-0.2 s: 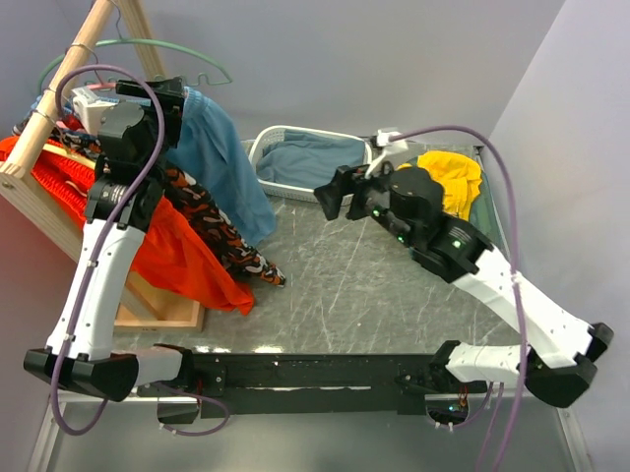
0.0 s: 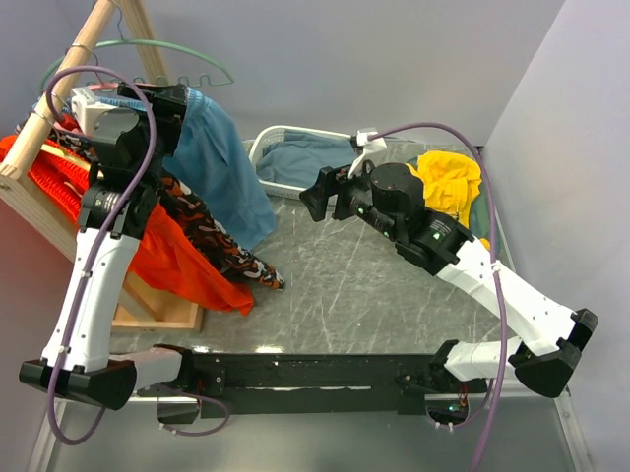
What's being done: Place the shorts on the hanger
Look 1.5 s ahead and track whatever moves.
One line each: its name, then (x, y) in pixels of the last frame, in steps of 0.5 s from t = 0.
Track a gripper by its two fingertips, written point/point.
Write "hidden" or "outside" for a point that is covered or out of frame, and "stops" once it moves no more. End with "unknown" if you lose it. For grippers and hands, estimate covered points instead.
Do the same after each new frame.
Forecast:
robot's left gripper: (171, 119)/(180, 86) (185, 113)/(204, 89) (242, 112)/(270, 104) (306, 245)/(338, 252)
robot's right gripper: (302, 193)/(333, 184) (305, 190)/(335, 181) (329, 194)/(360, 187) (374, 233)/(404, 241)

